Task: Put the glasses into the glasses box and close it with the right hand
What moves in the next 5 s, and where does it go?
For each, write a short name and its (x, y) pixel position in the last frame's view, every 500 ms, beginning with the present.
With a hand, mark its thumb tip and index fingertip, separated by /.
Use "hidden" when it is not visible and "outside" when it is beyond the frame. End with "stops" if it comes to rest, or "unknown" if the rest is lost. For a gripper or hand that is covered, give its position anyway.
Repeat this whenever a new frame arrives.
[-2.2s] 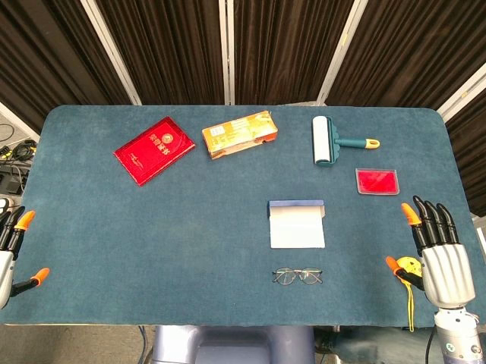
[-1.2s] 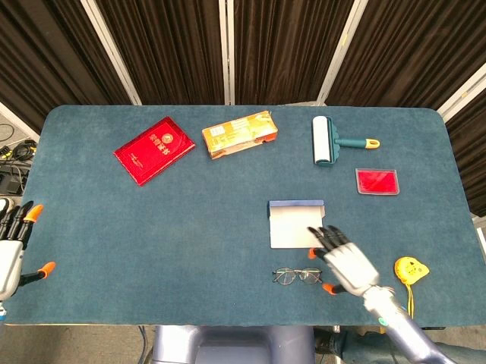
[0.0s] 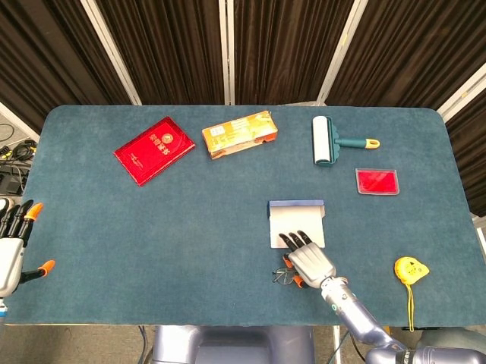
thin-framed eyeglasses: (298, 276) (298, 276) (299, 277) (298, 270) (294, 245) (292, 228) (294, 222) (298, 218) (299, 220) (298, 217) (298, 212)
right robot hand: (295, 277)/(290, 267) (297, 277)/(294, 269) (300, 275)/(298, 270) (300, 268)/(299, 265) (296, 243)/(295, 240) (292, 226)/(291, 224) (293, 218)/(291, 212) (297, 215)/(291, 200) (299, 226)/(284, 183) (293, 221)/(279, 178) (293, 215)/(280, 171)

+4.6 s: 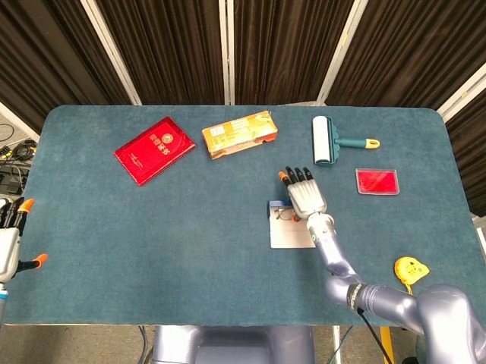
thin-framed eyeglasses: (298, 214) (298, 212) (298, 210) (298, 210) (298, 210) (298, 210) (298, 209) (298, 203) (298, 195) (298, 190) (296, 194)
blue glasses box with white lining: (297, 224) (297, 224) (297, 224) (297, 224) (297, 224) (297, 223) (296, 223) (296, 216) (296, 204) (296, 196) (295, 198)
right robot hand: (294, 216)/(280, 173) (293, 215)/(280, 171) (296, 234)/(277, 191) (295, 250)/(275, 211) (295, 250)/(275, 214) (295, 249)/(277, 215) (294, 249)/(279, 219) (295, 241)/(283, 213) (294, 227)/(284, 202) (294, 215)/(287, 191) (297, 214)/(291, 195)

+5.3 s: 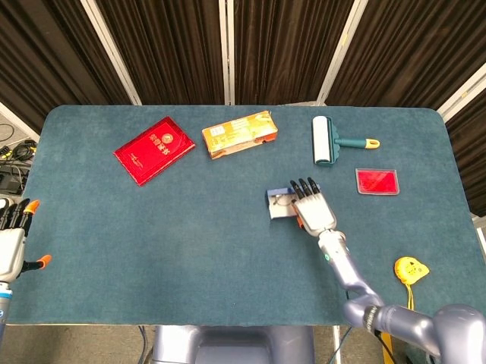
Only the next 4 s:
thin-framed eyeglasses: (295, 198) (297, 240) (289, 251) hidden hidden hidden hidden hidden hidden
blue glasses box with white lining: (294, 201) (296, 242) (288, 249) stops
right robot hand: (298, 217)/(293, 202) (305, 252)/(296, 242) (296, 256)/(289, 245) (291, 256)/(279, 242) (288, 258)/(251, 226) (288, 259)/(263, 235) (286, 258)/(265, 240) (286, 258)/(268, 243) (305, 265)/(274, 228)

